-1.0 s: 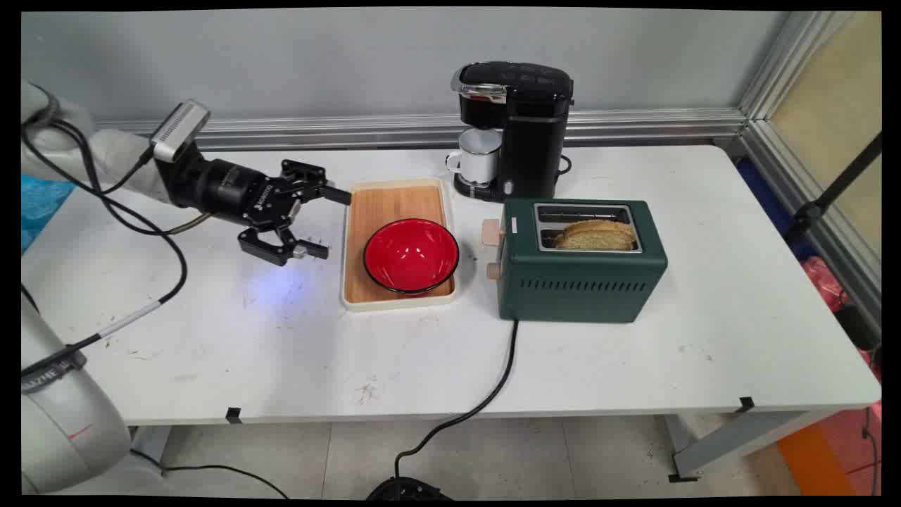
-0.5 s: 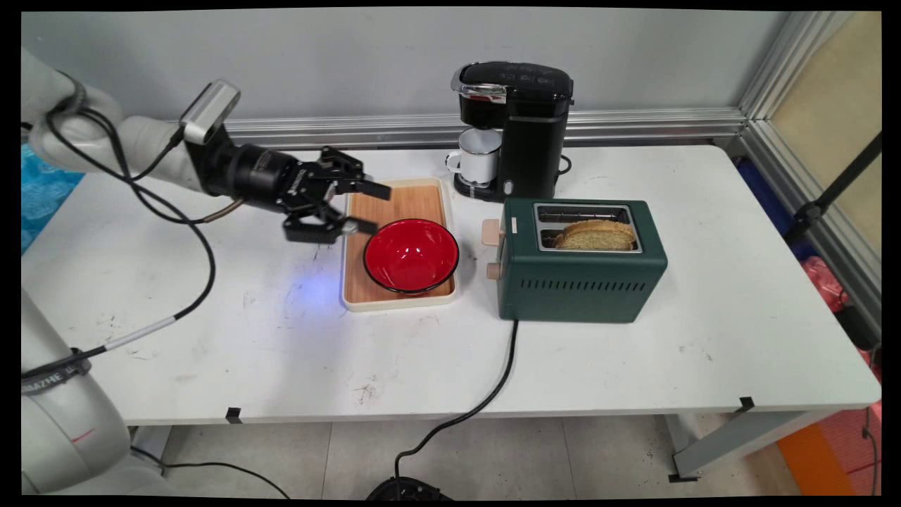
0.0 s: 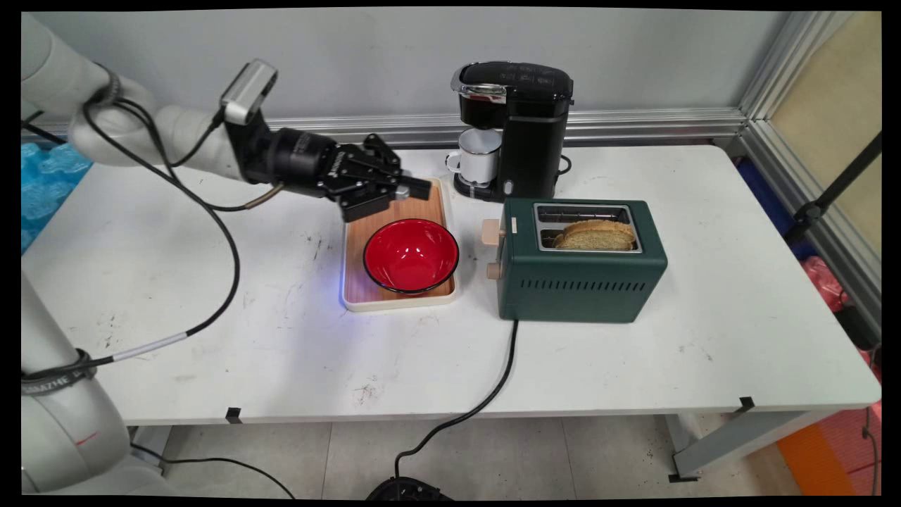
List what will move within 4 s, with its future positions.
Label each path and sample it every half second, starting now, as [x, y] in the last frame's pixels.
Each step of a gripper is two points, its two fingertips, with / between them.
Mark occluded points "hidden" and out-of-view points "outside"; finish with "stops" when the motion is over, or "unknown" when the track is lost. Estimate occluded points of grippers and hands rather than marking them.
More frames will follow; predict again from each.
beige toaster lever: [490, 231] [490, 231] [490, 231] [490, 231] [490, 233] [490, 235] [490, 242] [490, 247] [489, 252]
black robot gripper: [429, 187]/[428, 194] [459, 188]/[458, 195] [482, 196]/[480, 203] [494, 207]/[493, 214] [495, 217]/[494, 224] [496, 225]/[494, 232] [496, 232]/[494, 239] [495, 237]/[494, 244] [493, 242]/[491, 249]

